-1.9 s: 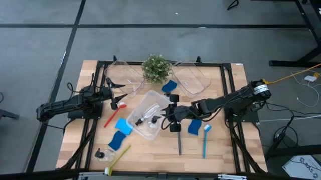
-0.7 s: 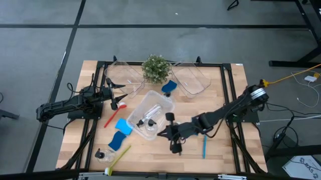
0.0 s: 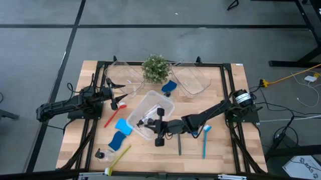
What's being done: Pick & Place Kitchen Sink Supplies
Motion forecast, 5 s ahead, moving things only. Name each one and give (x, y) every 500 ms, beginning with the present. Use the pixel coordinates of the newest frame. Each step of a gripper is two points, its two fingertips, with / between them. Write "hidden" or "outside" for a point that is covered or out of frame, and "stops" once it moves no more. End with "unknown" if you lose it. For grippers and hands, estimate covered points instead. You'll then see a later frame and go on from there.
robot's right gripper: (144, 126)/(144, 126) (149, 112)/(149, 112) (153, 107)/(153, 107) (157, 105)/(157, 105) (160, 102)/(160, 102) (161, 104)/(161, 104) (174, 98)/(174, 98) (179, 97)/(179, 97) (178, 97)/(178, 96) (171, 97)/(173, 89) (169, 97)/(171, 89)

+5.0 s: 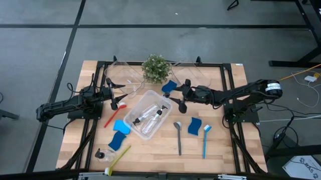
clear soap pump bottle: (167, 98) (167, 98) (167, 95) (168, 91) (168, 88) (163, 89) (153, 103) (146, 106) (143, 107) stops
robot's right gripper: (169, 97)/(171, 89) (165, 95)/(168, 87) (162, 95)/(164, 88) (165, 92)/(166, 88) (168, 83)/(170, 78) (166, 81)/(167, 77) (156, 95)/(156, 90) (150, 99)/(150, 94) (145, 103)/(145, 98) (147, 102)/(147, 98) (143, 104)/(144, 94)

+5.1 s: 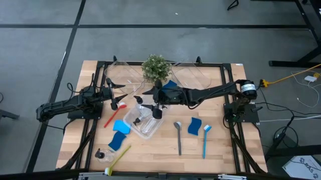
clear soap pump bottle: (143, 107) (143, 107) (143, 106) (143, 102) (145, 103) (144, 106) (143, 110) (142, 114) (141, 116) stops
robot's right gripper: (141, 105)/(143, 94) (137, 106)/(138, 95) (137, 103)/(137, 98) (139, 92)/(140, 88) (145, 90)/(146, 87) (152, 96)/(153, 93) (145, 100)/(146, 96) (142, 104)/(145, 98) (148, 97)/(151, 91) (145, 105)/(147, 100) (151, 101)/(153, 97)

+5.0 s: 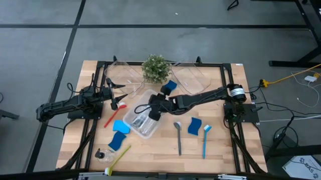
robot's left gripper: (126, 86)/(128, 94) (126, 86)/(128, 94) (126, 86)/(128, 94) (126, 86)/(128, 94) (126, 86)/(128, 94) (125, 86)/(124, 93) (127, 98)/(125, 106) (119, 117)/(117, 124) (106, 129)/(106, 136) (100, 136)/(102, 143) (97, 144)/(97, 152)
robot's right gripper: (151, 101)/(153, 97) (144, 104)/(145, 100) (138, 125)/(138, 121) (151, 129)/(150, 126) (166, 123)/(165, 119) (176, 116)/(175, 112) (174, 109)/(174, 105) (172, 112)/(171, 108) stops

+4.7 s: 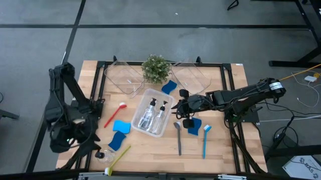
robot's left gripper: (100, 141)/(101, 149) (95, 147)/(94, 155) (95, 150)/(96, 158) (99, 149)/(100, 157) (97, 149)/(98, 158) (100, 147)/(98, 158) (100, 147)/(97, 158) (103, 146)/(99, 156) (101, 141)/(97, 152) (102, 128)/(99, 136) (98, 137)/(95, 143)

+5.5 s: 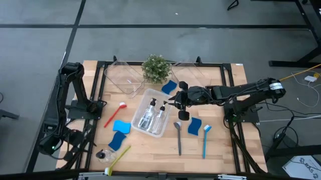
clear soap pump bottle: (106, 156) (106, 156) (106, 156) (106, 156) (106, 156) (106, 156) (106, 156) (106, 156) (107, 155) (105, 152) (114, 138)
robot's left gripper: (96, 147)/(92, 153) (98, 148)/(95, 153) (102, 143)/(100, 146) (98, 144)/(96, 146) (99, 144)/(98, 145) (101, 147)/(98, 150) (101, 153)/(97, 157) (103, 153)/(98, 158) (106, 154)/(102, 158) (108, 150)/(106, 152) (113, 129)/(112, 132)

